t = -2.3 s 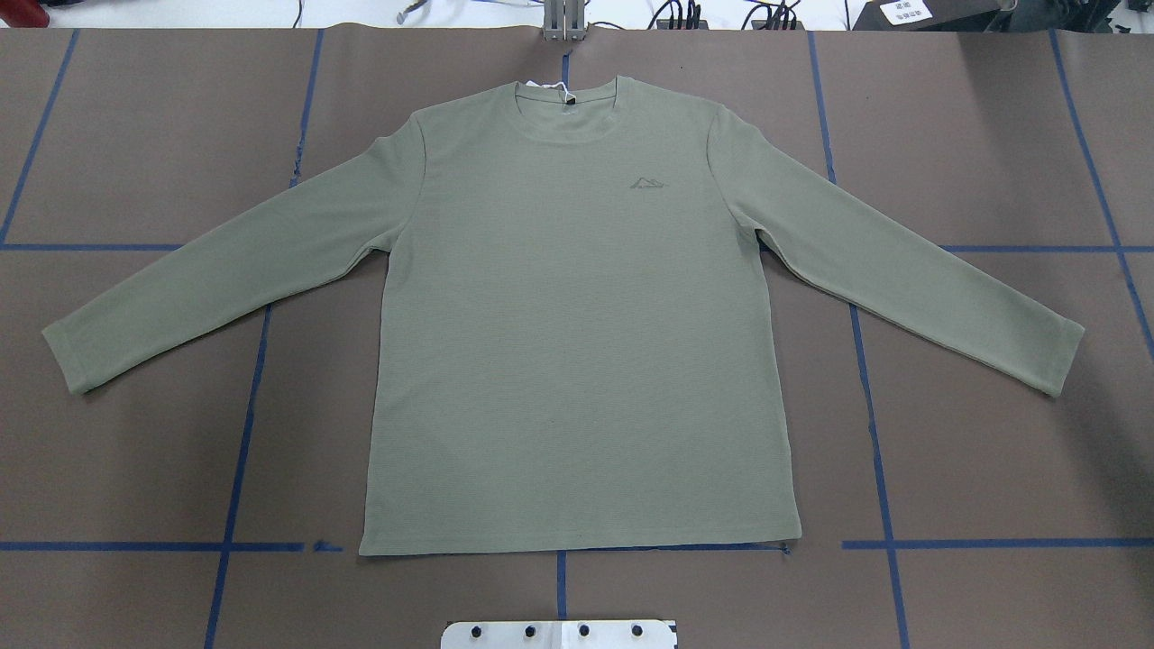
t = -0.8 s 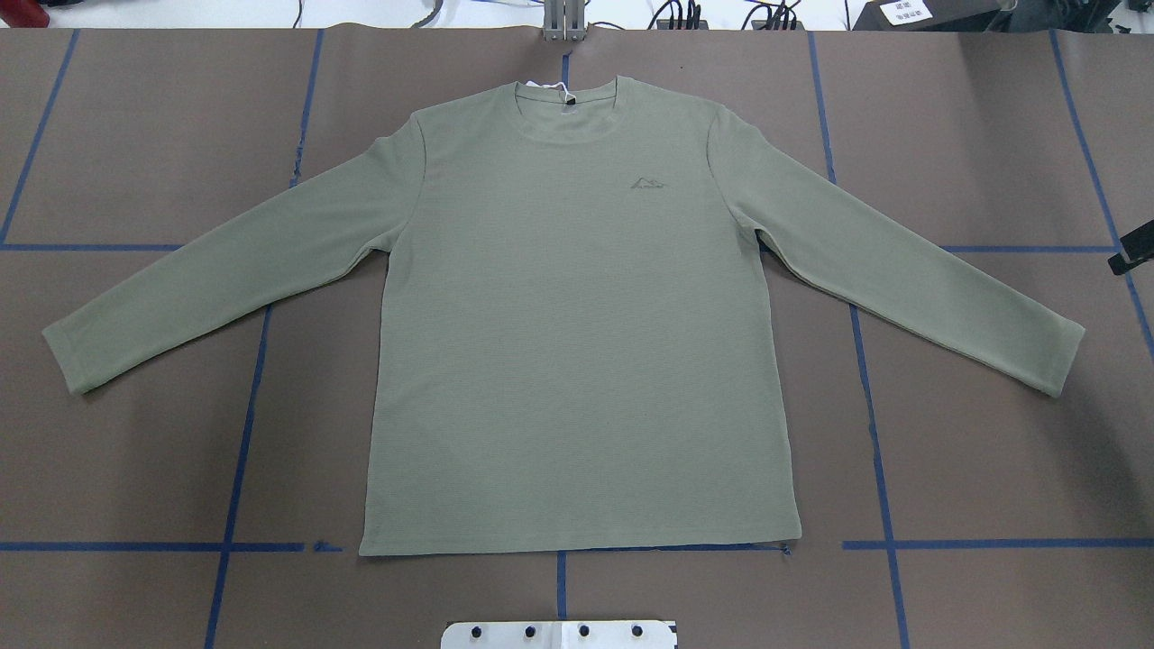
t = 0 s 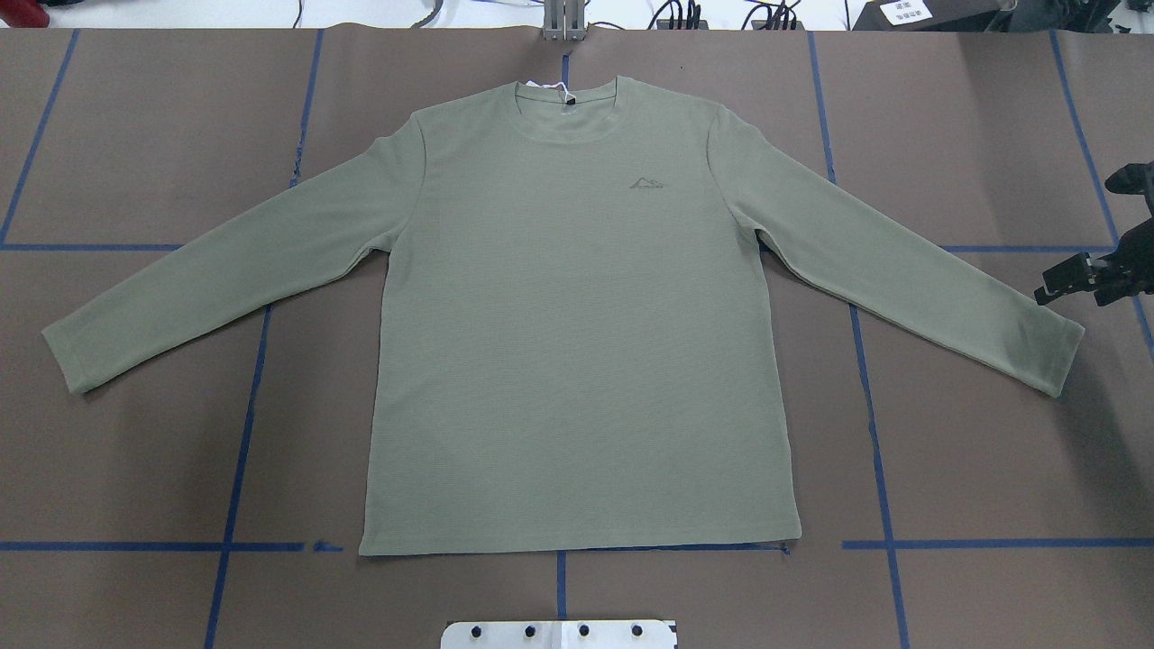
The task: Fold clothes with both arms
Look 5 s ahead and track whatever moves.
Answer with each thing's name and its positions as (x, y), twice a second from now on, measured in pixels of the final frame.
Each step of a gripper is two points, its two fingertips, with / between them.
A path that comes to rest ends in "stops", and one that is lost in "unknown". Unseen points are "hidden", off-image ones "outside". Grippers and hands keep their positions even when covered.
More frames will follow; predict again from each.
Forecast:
green long-sleeve shirt: (572, 314) (572, 314) (572, 314) (572, 314) (571, 314) (567, 314) (560, 314) (542, 316) stops
robot's right gripper: (1038, 300)/(1093, 301) (1045, 317)/(1096, 319) (1058, 331)/(1100, 334) (1055, 323)/(1076, 324) (1060, 325)/(1073, 326) (1041, 308)/(1042, 308) (880, 213)/(881, 214) (625, 124)/(626, 125) (456, 163)/(458, 164) (415, 193)/(418, 194) (372, 179)/(409, 197)

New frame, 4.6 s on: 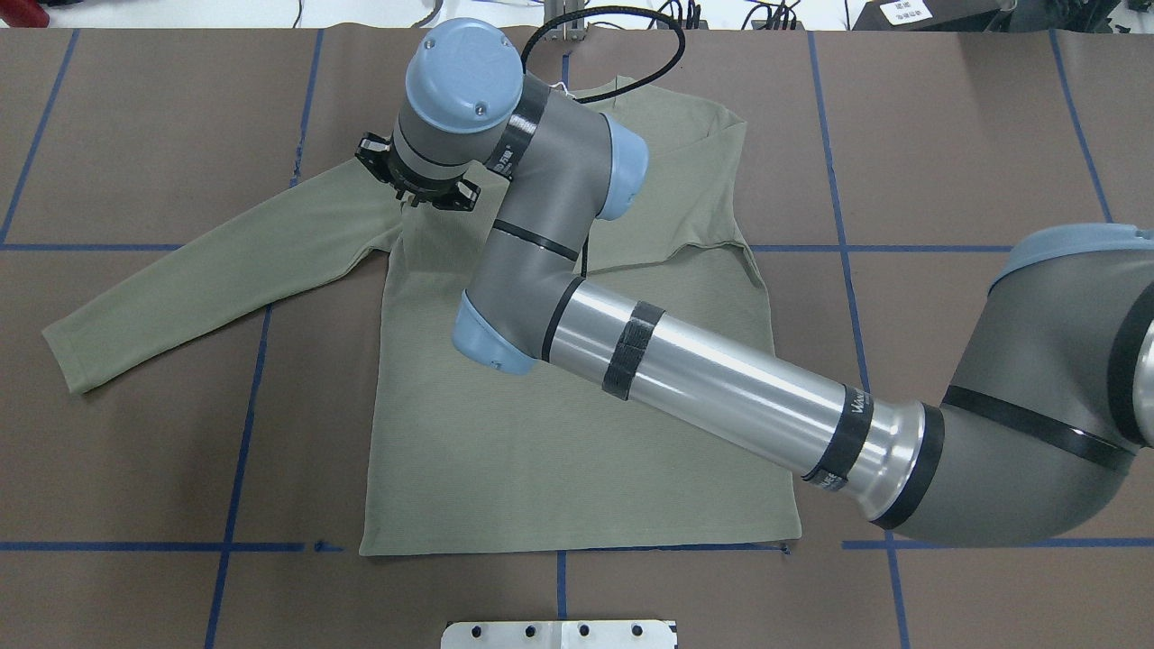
robot's left gripper: outside outside outside/(34, 270) (19, 283)/(77, 286) (23, 303)/(79, 305) (19, 321)/(69, 321) (26, 328)/(71, 328) (27, 333)/(70, 332) (32, 335)/(70, 334) (44, 341)/(77, 341) (76, 331)/(77, 331)
robot's right gripper: (401, 193)/(412, 198) (370, 160)/(423, 187) (578, 110)/(639, 153) (771, 107)/(829, 149) (800, 111)/(857, 153) (804, 110)/(861, 152) (806, 112)/(863, 154) (807, 114)/(864, 156) (807, 117)/(864, 158) stops

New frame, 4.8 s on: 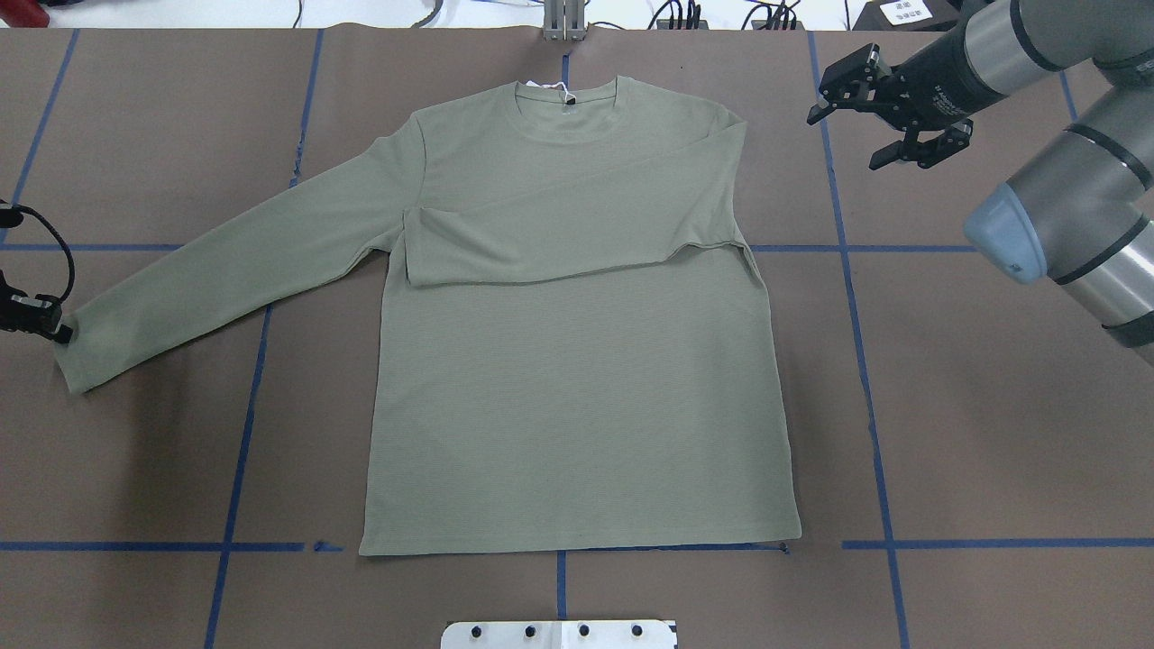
green long-sleeve shirt: (534, 319) (542, 320) (552, 321) (570, 323) stops
robot's left gripper: (66, 338)/(71, 338) (103, 314)/(104, 314) (260, 240)/(261, 240) (528, 208)/(529, 207) (678, 194)/(679, 193) (708, 182)/(709, 181) (712, 185)/(731, 175) (625, 230)/(685, 208) (551, 246)/(610, 225) (479, 273)/(537, 252) (473, 268)/(532, 246)
robot's right gripper: (811, 120)/(867, 162) (820, 122)/(877, 163) (885, 144)/(943, 175) (942, 157)/(1001, 184) (953, 158)/(1012, 185) (958, 159)/(1017, 187) (959, 161)/(1018, 189) (903, 196)/(963, 228) (801, 331)/(862, 364) (772, 454)/(829, 492) (778, 498)/(820, 532)

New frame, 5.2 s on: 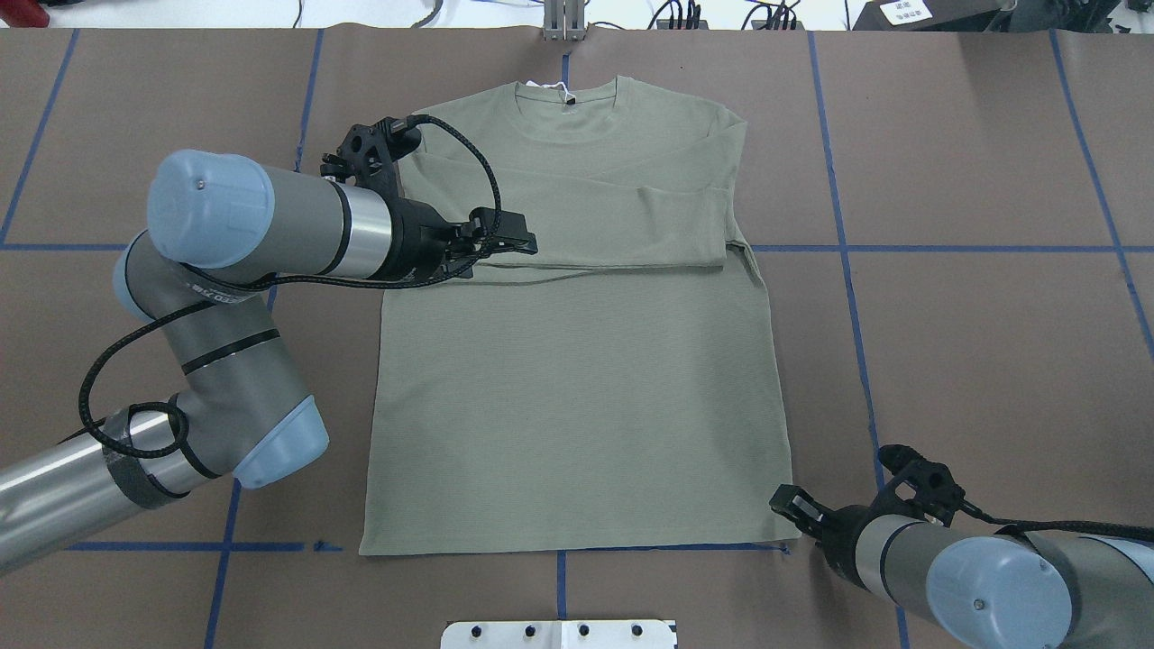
green long-sleeve shirt: (575, 324) (575, 324) (575, 324) (575, 324) (575, 324) (575, 324) (575, 324) (575, 324) (575, 324) (573, 332) (569, 349)
robot's left gripper: (474, 267)/(532, 245) (468, 270)/(526, 249) (467, 271)/(525, 249) (439, 293)/(496, 270) (370, 437)/(429, 407) (340, 530)/(403, 498) (345, 552)/(399, 526) (356, 550)/(391, 533) (374, 544)/(379, 541) (372, 552)/(373, 551) (349, 605)/(350, 604)
robot's right gripper: (777, 503)/(818, 536) (775, 512)/(814, 541) (782, 521)/(802, 537) (787, 528)/(788, 528) (788, 526)/(789, 526) (794, 524)/(794, 525) (794, 522)/(795, 523) (795, 518)/(796, 519) (797, 515)/(797, 515) (796, 519)/(796, 520) (788, 561)/(788, 562)

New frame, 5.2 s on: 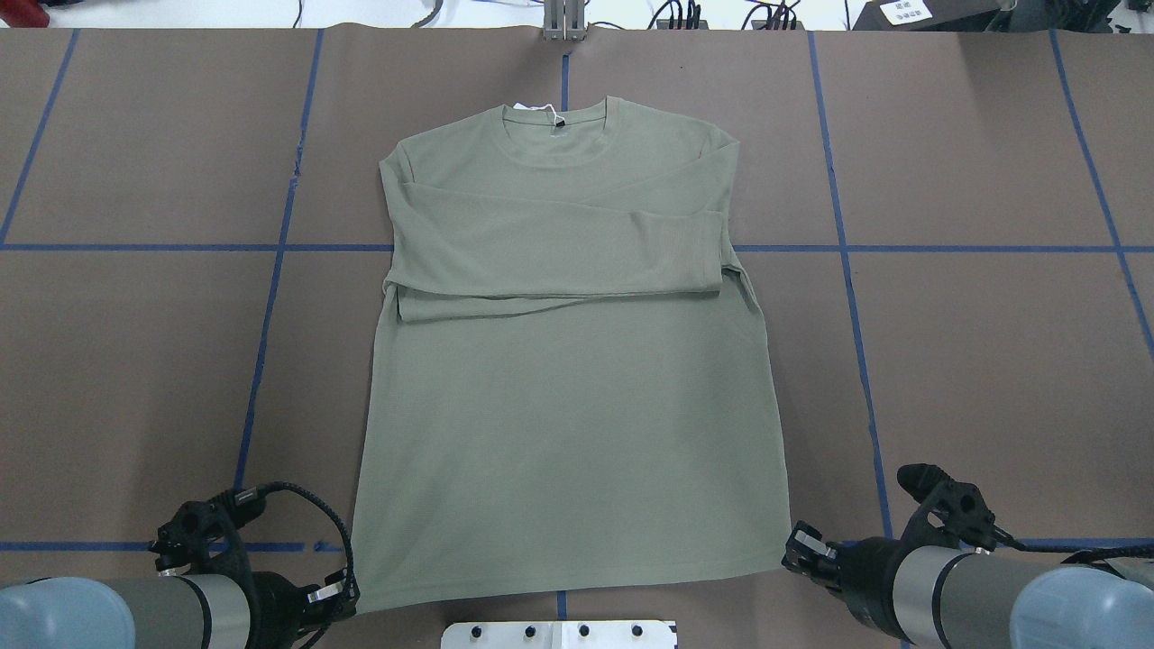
green long-sleeve shirt: (566, 357) (565, 349) (568, 279) (570, 249) (568, 241) stops
robot's left gripper: (340, 613)/(342, 613) (364, 524)/(365, 523) (381, 299)/(382, 299) (365, 181)/(366, 181) (380, 166)/(381, 165) (380, 165)/(381, 165) (387, 151)/(387, 151) (382, 136)/(383, 136) (373, 141)/(385, 137) (367, 140)/(386, 133) (371, 152)/(395, 144)
robot's right gripper: (794, 576)/(794, 577) (815, 483)/(816, 483) (799, 298)/(799, 298) (783, 177)/(784, 178) (759, 142)/(759, 142) (751, 138)/(752, 138) (751, 141)/(751, 142) (752, 144)/(752, 145) (739, 141)/(755, 148) (724, 149)/(761, 167) (730, 231)/(773, 261)

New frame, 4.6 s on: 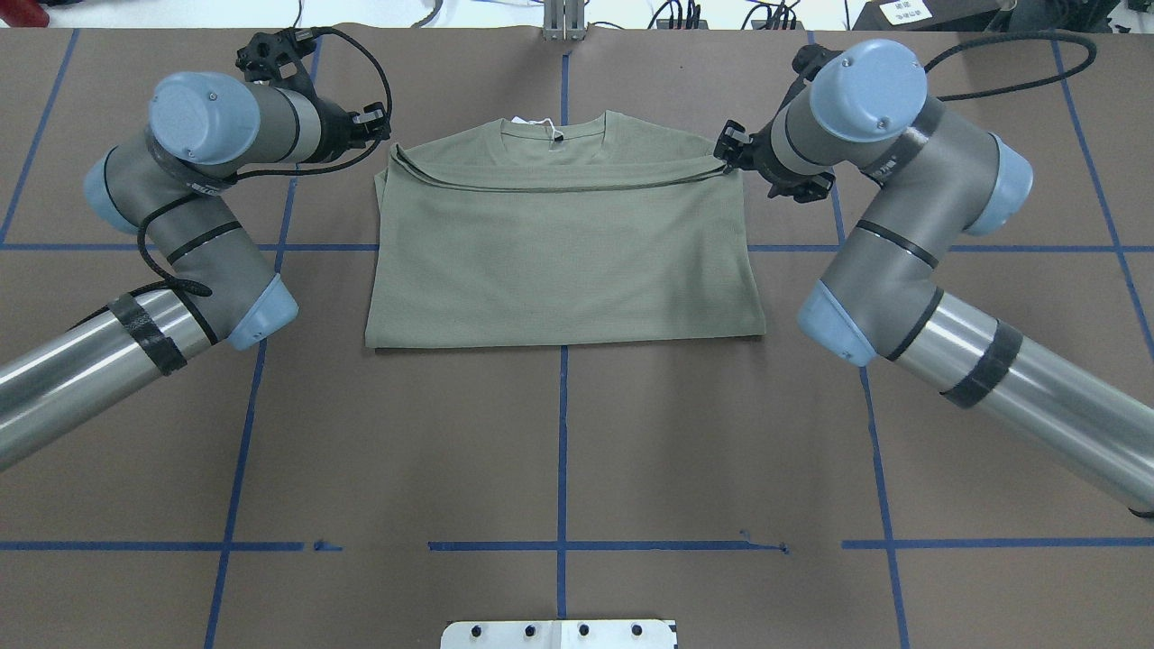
green long-sleeve shirt: (564, 236) (564, 236) (564, 236) (564, 236) (564, 236) (564, 236) (564, 236) (599, 284) (624, 328) (647, 372) (667, 409)
robot's left gripper: (367, 142)/(386, 135) (371, 153)/(397, 143) (368, 150)/(400, 139) (359, 139)/(393, 127) (354, 139)/(389, 127) (354, 139)/(389, 128) (354, 139)/(389, 127) (361, 135)/(397, 123) (376, 145)/(413, 132) (395, 223)/(433, 203) (409, 295)/(449, 269)
robot's right gripper: (730, 171)/(768, 192) (732, 248)/(777, 281) (743, 281)/(791, 317) (741, 303)/(787, 336) (734, 302)/(774, 330) (731, 292)/(762, 314) (750, 299)/(751, 300) (774, 394)/(775, 395) (794, 512)/(795, 513) (802, 643)/(814, 647) (788, 589)/(860, 623)

